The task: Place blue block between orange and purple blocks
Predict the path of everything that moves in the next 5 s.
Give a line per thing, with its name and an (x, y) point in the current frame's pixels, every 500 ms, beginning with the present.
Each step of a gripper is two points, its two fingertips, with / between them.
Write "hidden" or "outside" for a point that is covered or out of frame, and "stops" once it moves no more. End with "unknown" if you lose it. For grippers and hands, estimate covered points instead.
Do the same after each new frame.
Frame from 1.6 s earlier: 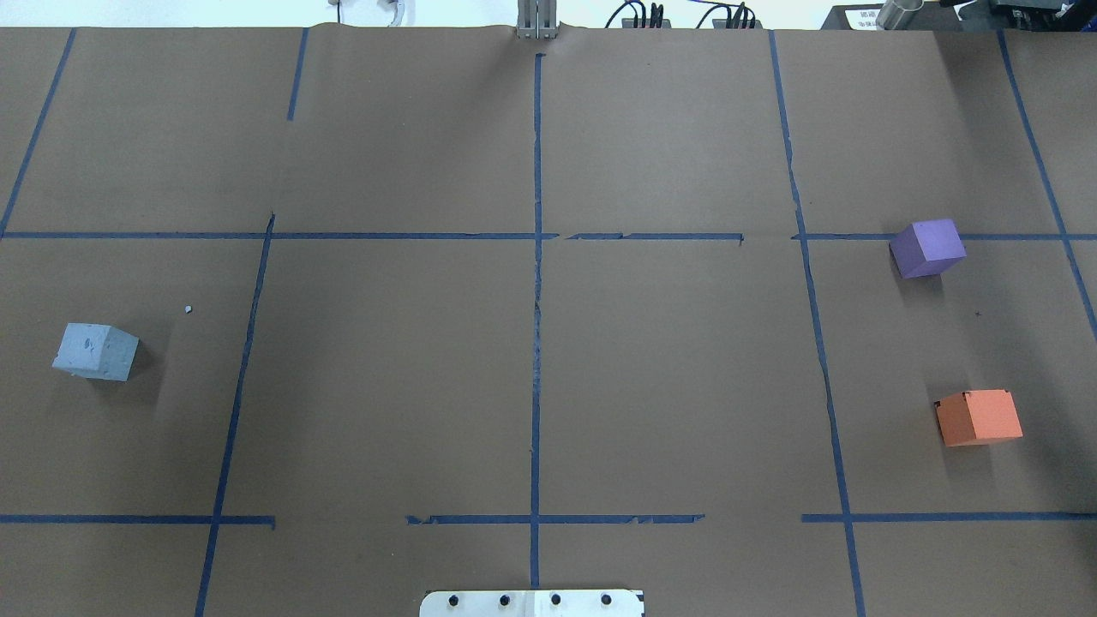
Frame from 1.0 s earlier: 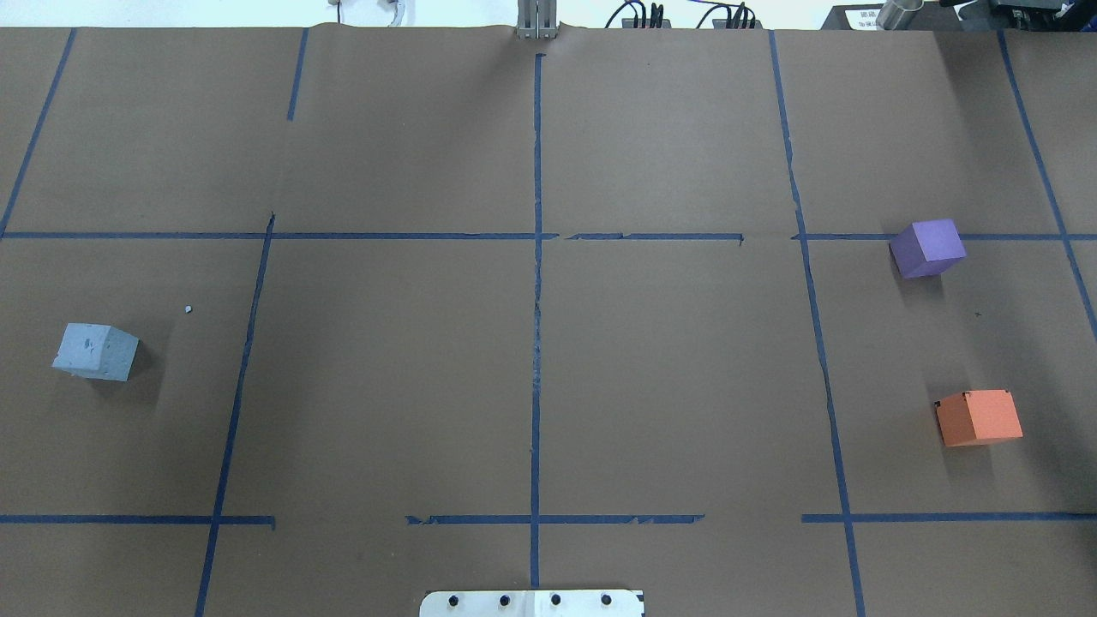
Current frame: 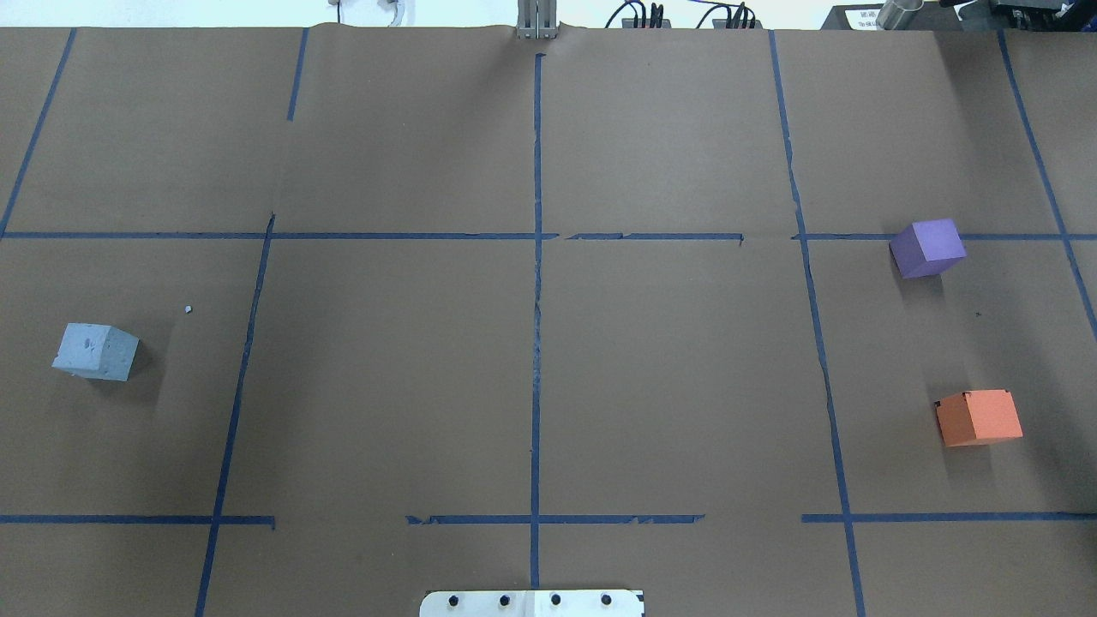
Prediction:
light blue block: (96, 351) (96, 351) (96, 351) (96, 351) (112, 351) (267, 303) (473, 331) (526, 341) (534, 343) stops
robot's left gripper: outside outside outside/(42, 300) (55, 334)/(116, 336) (86, 348)/(143, 352) (252, 296)/(286, 293) (482, 325)/(520, 326) (523, 340)/(557, 342) (507, 305)/(573, 306) (362, 262)/(434, 257) (187, 255)/(259, 251)
robot's right gripper: outside outside outside outside outside outside outside (1087, 274)/outside (946, 252)/(1006, 260) (689, 256)/(749, 280) (530, 272)/(591, 298)

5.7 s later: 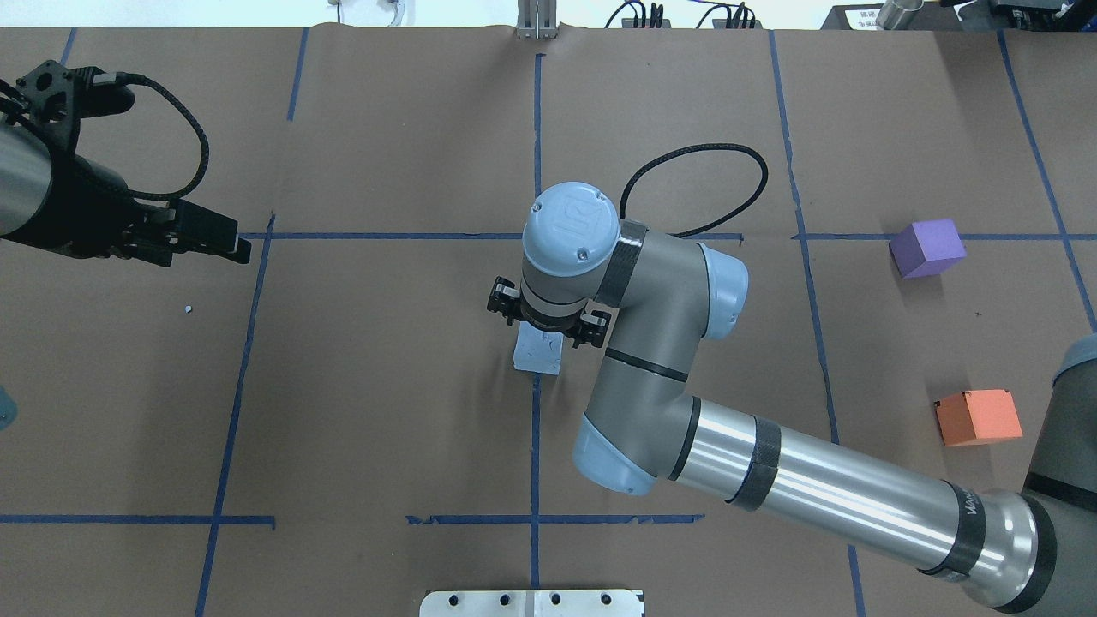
light blue block: (538, 344) (574, 338) (627, 329) (884, 312) (933, 312) (954, 313) (952, 319) stops
robot's left gripper: (175, 256)/(246, 253) (175, 256)/(246, 253) (176, 255)/(247, 252) (177, 255)/(248, 251) (179, 255)/(250, 251) (180, 253)/(251, 249) (180, 253)/(251, 249) (180, 253)/(251, 249) (168, 250)/(239, 252) (36, 194)/(107, 220) outside
robot's right gripper: (511, 322)/(572, 342) (512, 339)/(567, 353) (607, 319)/(642, 326) (855, 305)/(892, 303) (949, 318)/(986, 314) (933, 312)/(969, 309) (926, 322)/(961, 319) (916, 321)/(975, 316) (990, 288)/(1060, 286) outside outside

